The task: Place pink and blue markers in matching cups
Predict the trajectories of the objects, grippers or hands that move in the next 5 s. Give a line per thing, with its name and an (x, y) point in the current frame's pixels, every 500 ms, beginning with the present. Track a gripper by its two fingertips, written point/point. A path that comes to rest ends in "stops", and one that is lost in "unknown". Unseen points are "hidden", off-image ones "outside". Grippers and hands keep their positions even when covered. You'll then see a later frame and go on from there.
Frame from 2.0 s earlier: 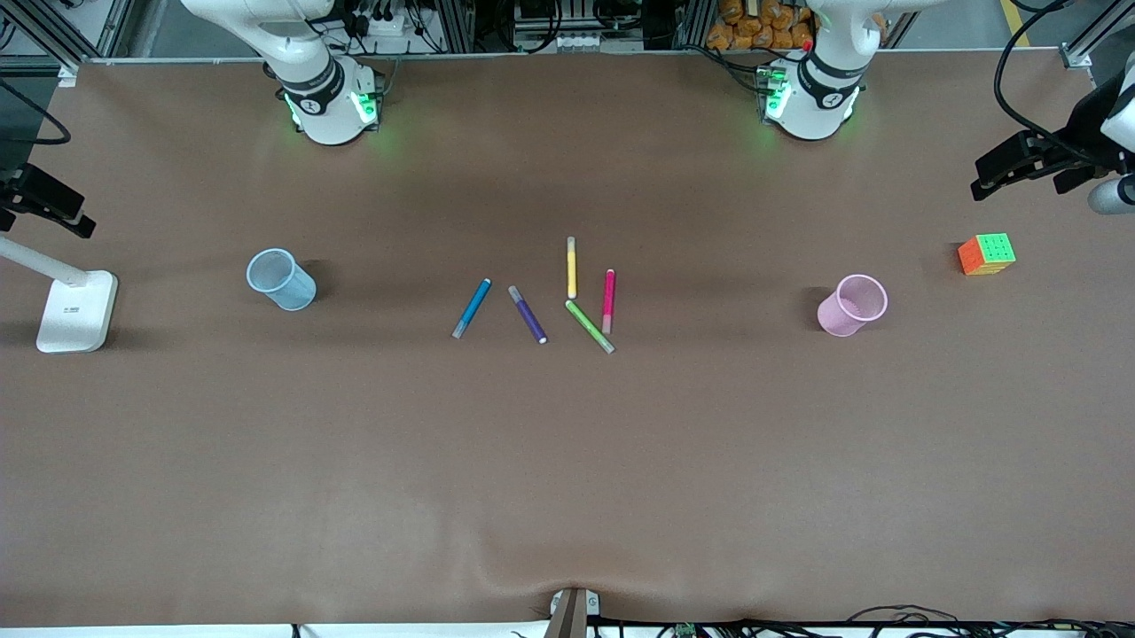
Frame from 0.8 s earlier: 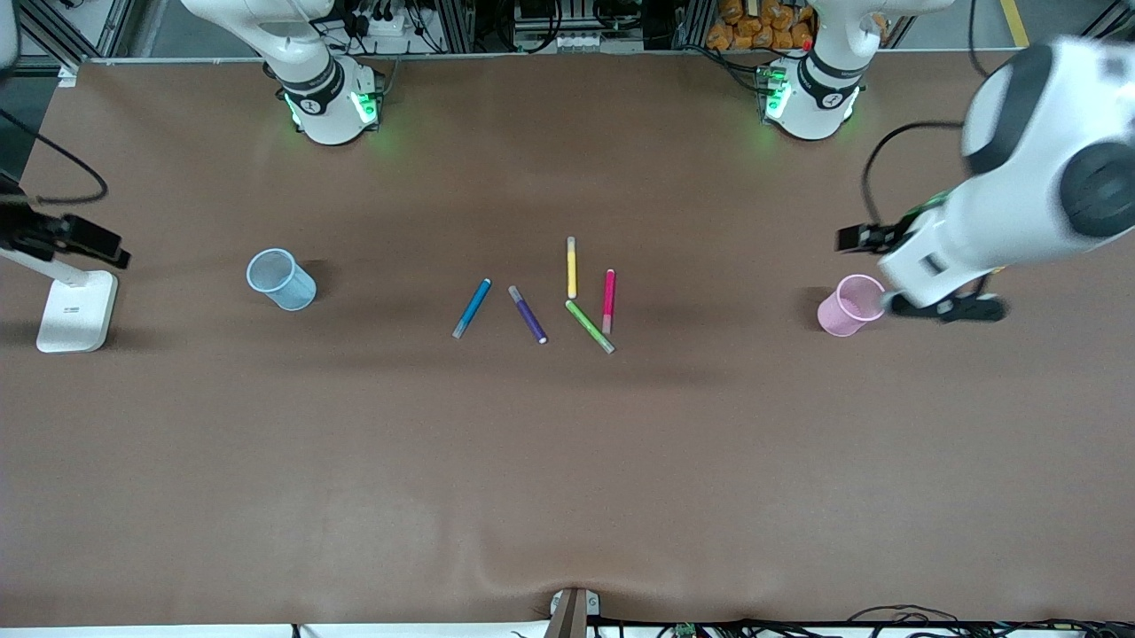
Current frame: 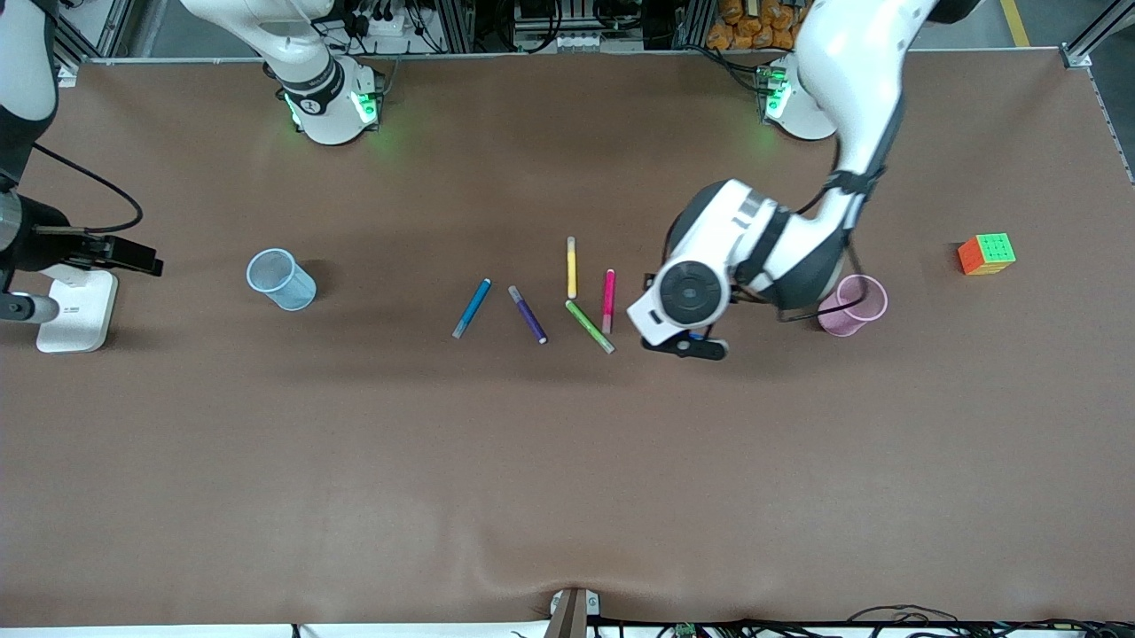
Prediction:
blue marker: (472, 308) (472, 308) (472, 308) (472, 308) (472, 308) (472, 308) (472, 308) (420, 312) (363, 316) (312, 318) (289, 311)
pink marker: (608, 301) (608, 301) hidden hidden hidden hidden hidden hidden hidden (845, 307) (846, 296)
robot's left gripper: (667, 285)/(719, 291) (624, 310)/(672, 312) (597, 306)/(638, 309) (596, 309)/(631, 312) (601, 310)/(624, 312) (609, 312)/(618, 313) (639, 308)/(648, 308) (727, 319)/(739, 317) (824, 326)/(836, 325) (836, 304)/(847, 304) (839, 299)/(851, 302)
robot's right gripper: (93, 263)/(158, 268) (199, 288)/(258, 301) (296, 321)/(343, 341) (387, 330)/(428, 353) (423, 331)/(454, 347) (440, 331)/(463, 344) (452, 332)/(464, 338) (452, 331)/(459, 335) (373, 350)/(381, 352) (278, 360)/(287, 361) (230, 355)/(240, 355)

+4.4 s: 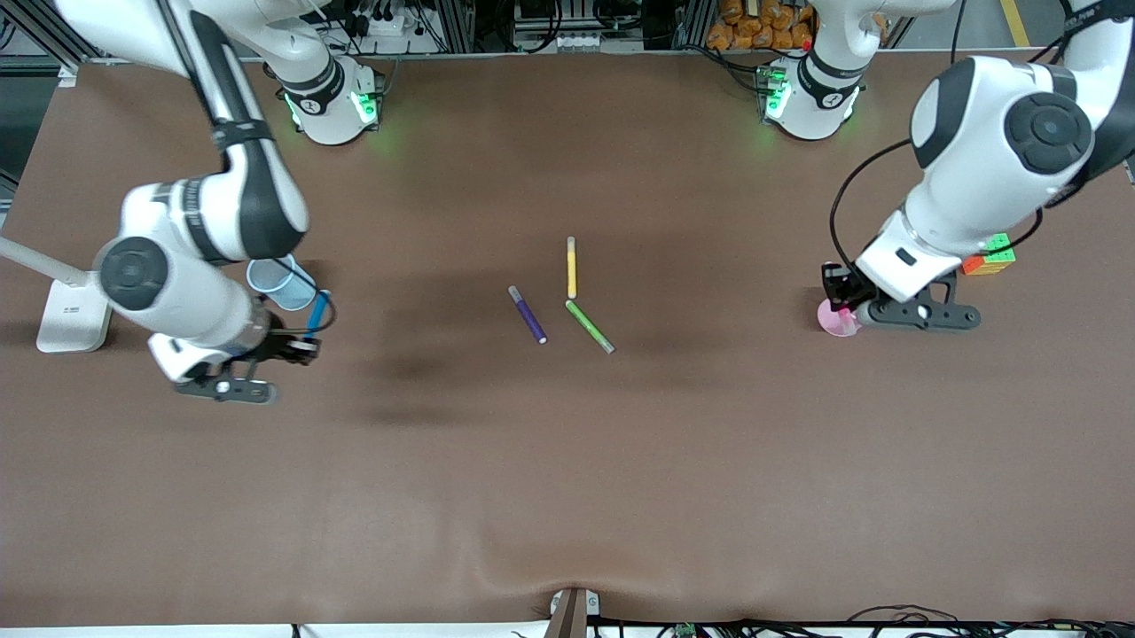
blue marker: (316, 319) (293, 312) (271, 305) (255, 298) (260, 292) (265, 287) (273, 284) stops
pink marker: (844, 308) (846, 297) (848, 286) (852, 280) (862, 289) (870, 298) (863, 300) (857, 303) stops
robot's left gripper: (838, 309)/(850, 309) (839, 300)/(851, 302) (840, 279)/(852, 282) (854, 285)/(865, 289) (878, 291)/(889, 296) (861, 311)/(871, 316) (851, 313)/(861, 318) (844, 312)/(853, 317) (852, 313)/(861, 317) (839, 306)/(879, 326) (873, 295)/(929, 322)
robot's right gripper: (296, 359)/(305, 360) (238, 355)/(247, 356) (224, 338)/(233, 338) (239, 329)/(248, 328) (241, 317)/(249, 316) (245, 315)/(254, 315) (220, 306)/(263, 305) (160, 318)/(218, 318) (93, 307)/(162, 305) (28, 249)/(99, 252) (42, 220)/(110, 222)

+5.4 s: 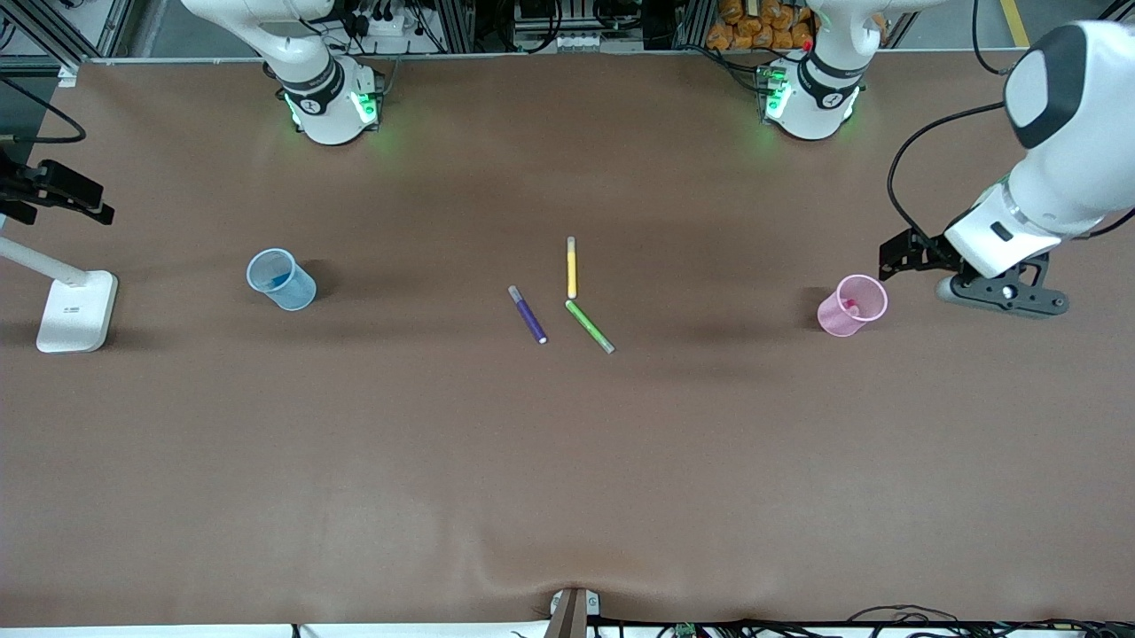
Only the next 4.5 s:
robot's left gripper: (885, 278)/(949, 290) (920, 245)/(989, 250) (973, 221)/(1050, 222) (988, 178)/(1067, 177) (983, 182)/(1060, 181) (977, 182)/(1052, 175) (977, 182)/(1053, 174) (971, 180)/(1045, 169) stops
robot's right gripper: (36, 218)/(108, 217) (22, 215)/(97, 213) (9, 204)/(86, 201) stops

